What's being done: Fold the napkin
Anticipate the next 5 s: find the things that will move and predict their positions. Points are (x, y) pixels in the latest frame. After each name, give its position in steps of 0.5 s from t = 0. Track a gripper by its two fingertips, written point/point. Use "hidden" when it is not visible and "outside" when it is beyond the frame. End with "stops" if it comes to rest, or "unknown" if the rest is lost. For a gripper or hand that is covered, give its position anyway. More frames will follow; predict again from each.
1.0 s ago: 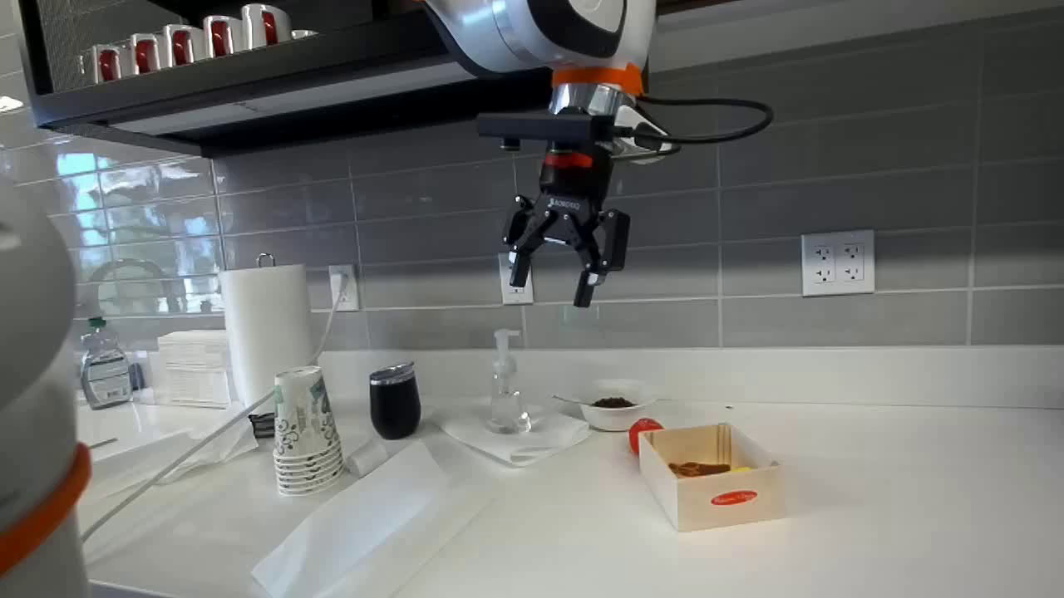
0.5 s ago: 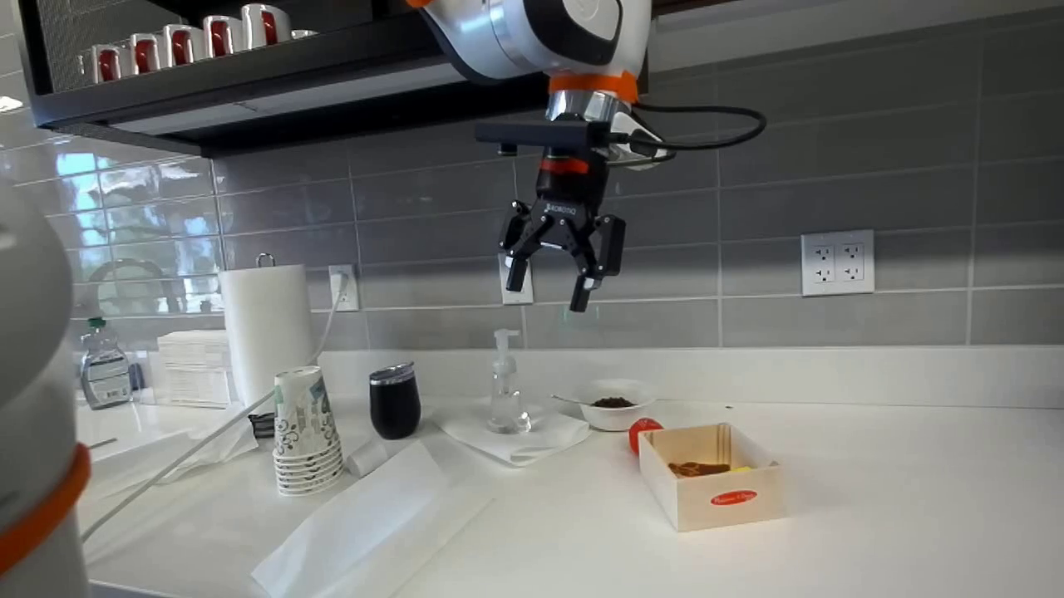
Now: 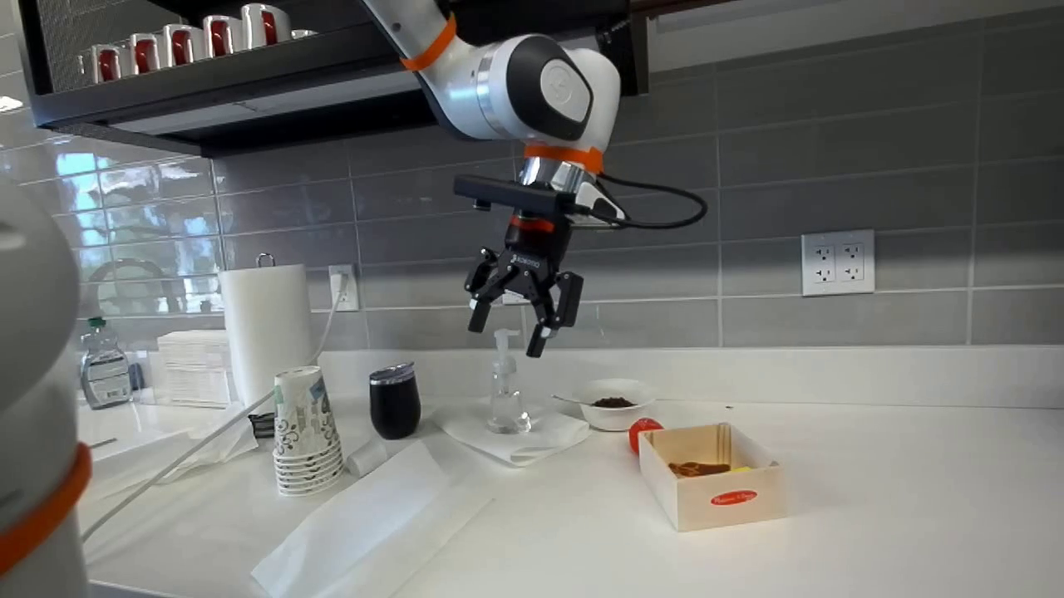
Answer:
gripper: (534, 356)/(478, 334) (495, 421)/(442, 393) (483, 474)/(431, 439) (476, 506)/(427, 468) (442, 482)/(392, 455) (407, 456)/(350, 457) (394, 457)/(338, 471) (402, 477)/(353, 485) (421, 483)/(373, 498) (428, 471)/(382, 497) (438, 448)/(394, 480)

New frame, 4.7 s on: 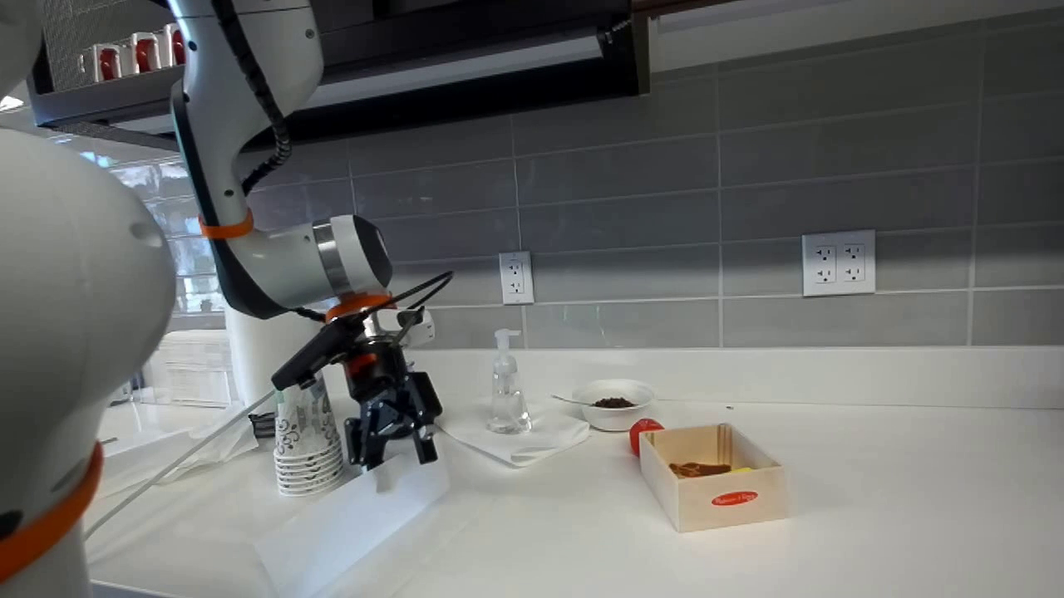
white paper napkin: (371, 527) (377, 536) (383, 544) (389, 552) (392, 555) (388, 556) (384, 556) (385, 554) (389, 551) (393, 547) (400, 536)
gripper: (431, 461)/(386, 490) (443, 451)/(400, 483) (458, 473)/(417, 505) (456, 509)/(414, 529) (433, 524)/(393, 527) (419, 559)/(378, 552) (422, 576)/(380, 560) (422, 580)/(380, 560) (425, 579)/(380, 559) (430, 576)/(383, 555) (446, 558)/(400, 538)

